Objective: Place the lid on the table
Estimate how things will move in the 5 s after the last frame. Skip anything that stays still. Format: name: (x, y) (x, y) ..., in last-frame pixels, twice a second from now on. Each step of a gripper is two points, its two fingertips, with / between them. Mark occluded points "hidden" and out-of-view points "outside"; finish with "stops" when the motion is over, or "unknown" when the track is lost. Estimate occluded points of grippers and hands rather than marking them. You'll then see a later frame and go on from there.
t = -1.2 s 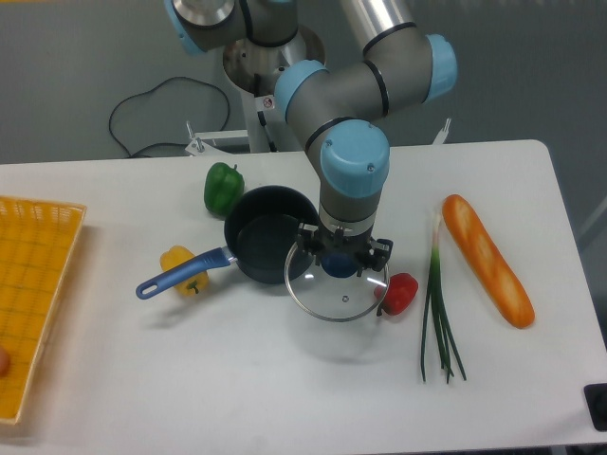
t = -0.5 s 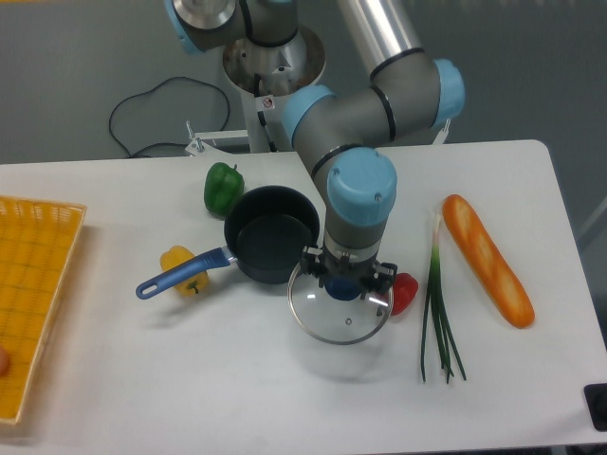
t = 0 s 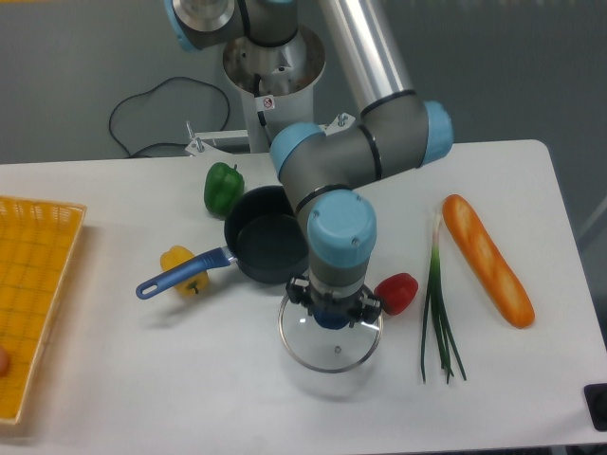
glass lid with blue knob: (330, 327) (312, 345) (296, 353) (290, 356) stops
gripper: (345, 323)/(319, 315) (325, 343)/(300, 336) (306, 350)/(282, 343) (302, 353)/(278, 347) (301, 356)/(276, 349) (300, 356)/(276, 350) (300, 356)/(276, 350) (305, 357)/(272, 349) (313, 358)/(264, 344) (319, 337)/(268, 321) (377, 298)/(329, 274)

